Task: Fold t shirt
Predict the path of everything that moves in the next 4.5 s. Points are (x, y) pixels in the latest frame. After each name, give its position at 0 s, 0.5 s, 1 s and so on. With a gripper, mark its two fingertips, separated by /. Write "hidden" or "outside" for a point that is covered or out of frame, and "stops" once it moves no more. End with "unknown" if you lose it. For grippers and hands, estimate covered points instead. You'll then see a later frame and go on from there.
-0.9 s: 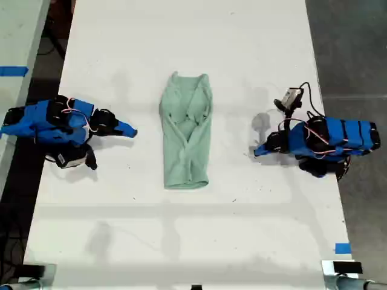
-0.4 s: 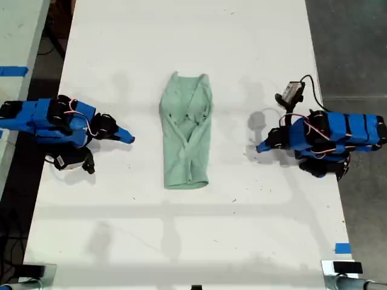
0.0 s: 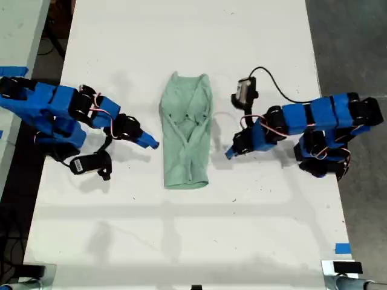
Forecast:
light green shirt: (186, 130) (186, 130) (185, 131) (185, 133) (181, 147) (179, 150) (180, 141) (180, 138) stops
robot's left gripper: (152, 146)/(156, 146) (169, 175)/(176, 178) (176, 183)/(177, 183) (176, 184)/(176, 184) (168, 203)/(168, 203) (167, 176)/(167, 177) (165, 119)/(165, 119) (162, 114)/(174, 113) (119, 96)/(119, 96) (131, 142)/(131, 142)
robot's right gripper: (231, 152)/(235, 152) (205, 171)/(216, 166) (207, 174)/(218, 169) (205, 179)/(208, 178) (205, 198)/(206, 197) (185, 170)/(186, 170) (188, 125)/(189, 125) (197, 125)/(212, 123) (234, 116)/(236, 116) (255, 151)/(255, 151)

